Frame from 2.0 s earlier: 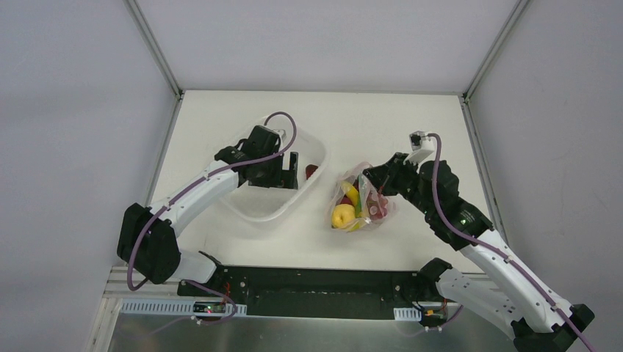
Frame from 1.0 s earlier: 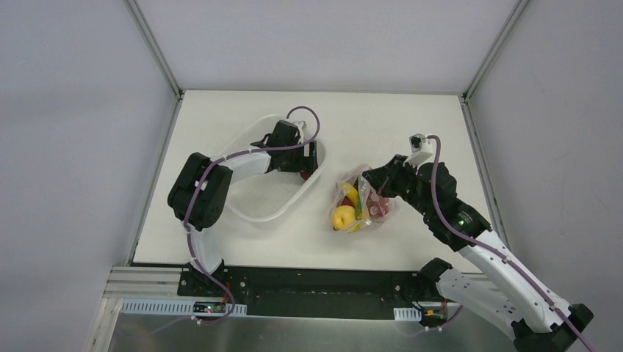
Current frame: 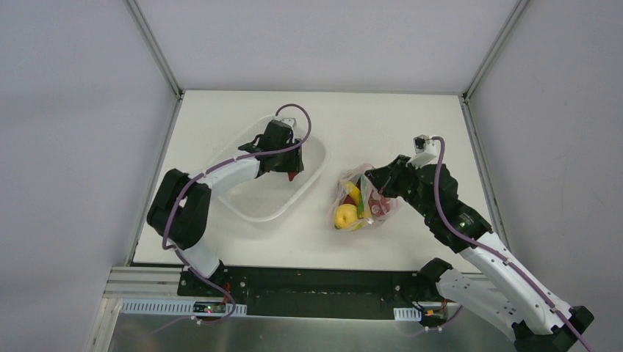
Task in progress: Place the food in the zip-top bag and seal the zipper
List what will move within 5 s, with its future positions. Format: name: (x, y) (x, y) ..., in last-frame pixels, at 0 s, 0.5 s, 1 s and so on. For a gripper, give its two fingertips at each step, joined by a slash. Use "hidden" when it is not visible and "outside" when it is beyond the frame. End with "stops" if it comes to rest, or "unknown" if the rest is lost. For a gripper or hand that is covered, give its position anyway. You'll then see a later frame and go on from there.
dark red toy food: (293, 171) (280, 160) (320, 168) (348, 188) (358, 190) (361, 192) (358, 195) (357, 195) (353, 176) (337, 176) (335, 172)
clear zip-top bag of toy food: (363, 198) (363, 198) (363, 197) (363, 196) (367, 192) (369, 192) (366, 196) (365, 196) (362, 190) (354, 183) (349, 179)
robot's left gripper: (292, 168)/(302, 168) (279, 153)/(291, 153) (319, 162)/(327, 167) (351, 184)/(359, 189) (352, 175)/(369, 188) (324, 170)/(348, 185) (338, 183)/(348, 189) (344, 183)/(344, 183) (340, 164)/(340, 164) (328, 151)/(328, 151) (321, 142)/(321, 142)
robot's right gripper: (367, 171)/(367, 171) (366, 171)/(366, 171) (364, 170)/(364, 170) (366, 168)/(366, 168) (370, 166)/(370, 166) (372, 166)/(372, 166) (366, 170)/(366, 170) (361, 173)/(361, 173) (360, 172)/(363, 171) (367, 177)/(382, 167) (371, 209)/(384, 192)

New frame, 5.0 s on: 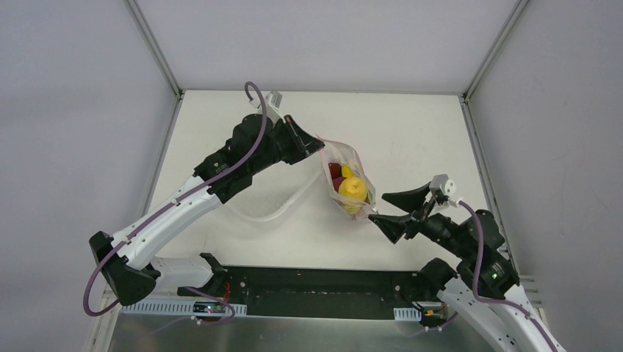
dark red toy food: (335, 171) (335, 170) (335, 169) (337, 170) (338, 180) (336, 195) (329, 214) (325, 226) (322, 224) stops
clear zip-top bag of toy food: (349, 179) (348, 178) (348, 177) (350, 178) (356, 188) (351, 210) (347, 231) (343, 221) stops
robot's left gripper: (322, 142)/(322, 142) (324, 142)/(324, 142) (324, 141)/(324, 141) (322, 142)/(324, 140) (292, 140)/(318, 148) (332, 128)/(343, 159) (359, 159)/(356, 193) (366, 174)/(365, 195) (362, 177)/(363, 183) (363, 176)/(364, 185) (365, 179)/(365, 179)
robot's right gripper: (368, 213)/(381, 195) (363, 218)/(371, 202) (366, 207)/(367, 204) (373, 199)/(373, 199) (378, 189)/(378, 189) (359, 197)/(359, 197) (359, 202)/(359, 202) (357, 186)/(357, 186) (359, 184)/(359, 184) stops

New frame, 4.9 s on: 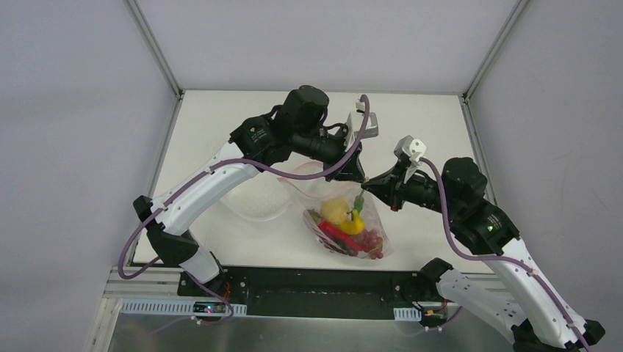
dark red toy food: (319, 223) (318, 226) (317, 229) (319, 231) (318, 227) (319, 223) (323, 222) (327, 220) (344, 179) (353, 184) (348, 202)
clear zip-top bag of toy food: (341, 217) (341, 218) (342, 220) (339, 218) (341, 219) (343, 220) (348, 216) (351, 211) (363, 174) (364, 201) (359, 230)
robot's left gripper: (366, 178)/(366, 178) (359, 181)/(359, 181) (344, 183)/(344, 184) (347, 183)/(347, 184) (349, 185)/(350, 186) (342, 187)/(342, 187) (322, 185)/(322, 185) (298, 183)/(298, 183) (286, 163)/(304, 186) (266, 155)/(291, 172) (261, 155)/(288, 170)
robot's right gripper: (361, 183)/(361, 183) (362, 185)/(362, 185) (367, 185)/(367, 185) (356, 198)/(365, 181) (351, 192)/(352, 190) (360, 187)/(360, 187) (368, 183)/(368, 183) (371, 177)/(371, 177) (375, 156)/(375, 156) (374, 144)/(374, 144) (359, 207)/(370, 187)

